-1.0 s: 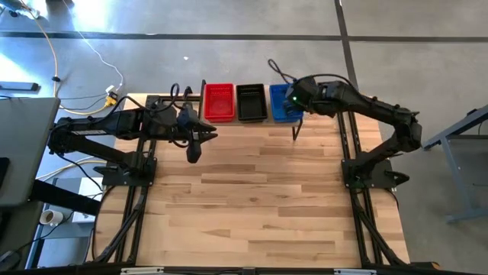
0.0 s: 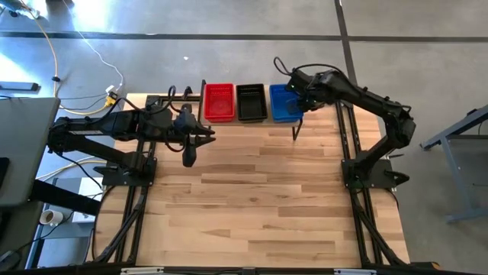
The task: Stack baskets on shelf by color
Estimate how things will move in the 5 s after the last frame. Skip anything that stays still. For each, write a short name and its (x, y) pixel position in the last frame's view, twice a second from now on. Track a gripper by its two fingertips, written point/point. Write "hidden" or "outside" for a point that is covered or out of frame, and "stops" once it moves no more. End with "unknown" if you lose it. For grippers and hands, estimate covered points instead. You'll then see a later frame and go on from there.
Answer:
robot's left gripper: (215, 134)/(216, 139) (214, 135)/(215, 140) (207, 139)/(207, 144) (197, 141)/(197, 146) (194, 147)/(194, 151) stops
robot's right gripper: (303, 107)/(308, 105) (302, 108)/(307, 107) (312, 103)/(317, 102) (317, 90)/(322, 88) (320, 90)/(324, 89) (319, 94)/(323, 91) (321, 114)/(324, 112) (318, 133)/(320, 129) (315, 147)/(315, 143) (307, 157)/(307, 153) (306, 160)/(305, 156)

